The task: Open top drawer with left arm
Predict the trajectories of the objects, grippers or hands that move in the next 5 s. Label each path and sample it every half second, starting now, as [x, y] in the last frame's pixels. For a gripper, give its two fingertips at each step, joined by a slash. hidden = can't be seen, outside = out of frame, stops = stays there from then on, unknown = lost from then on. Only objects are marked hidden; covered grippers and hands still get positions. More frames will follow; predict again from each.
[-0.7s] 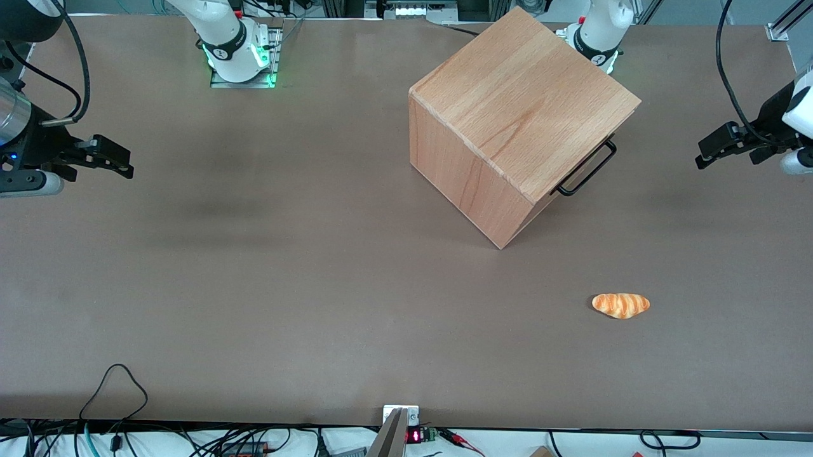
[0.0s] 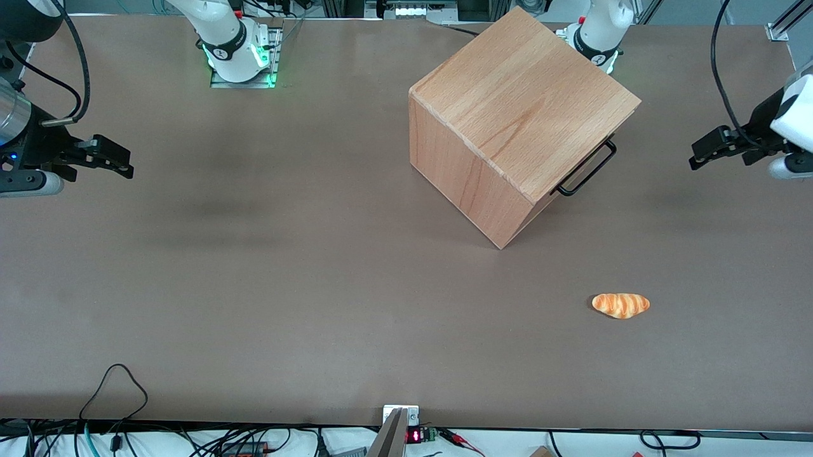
wooden top drawer with black handle: [528, 129] [528, 129] [528, 129] [528, 129] [528, 129] [528, 129] [528, 129] [528, 129] [529, 130] [538, 137] [553, 151]
gripper: [693, 164]/[741, 160] [665, 172]/[711, 181] [632, 177]/[669, 198] [604, 169]/[634, 196] [597, 167]/[625, 195] [596, 167]/[623, 196] [593, 167]/[619, 196] [589, 170]/[615, 199] [586, 175]/[612, 204] [591, 179]/[617, 208] [614, 199]/[644, 225]

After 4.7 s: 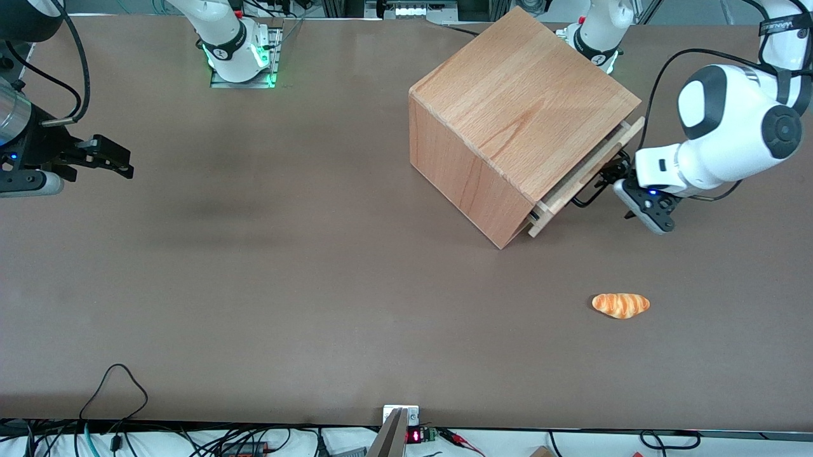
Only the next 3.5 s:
wooden top drawer with black handle: [544, 142] [561, 157] [579, 172] [587, 179] stops
gripper: [599, 185]/[626, 213] [628, 211]/[662, 235] [643, 224]/[679, 247] [645, 226]/[682, 249] [646, 226]/[683, 248] [660, 216]/[699, 238] [698, 188]/[744, 203] [722, 165]/[770, 169]

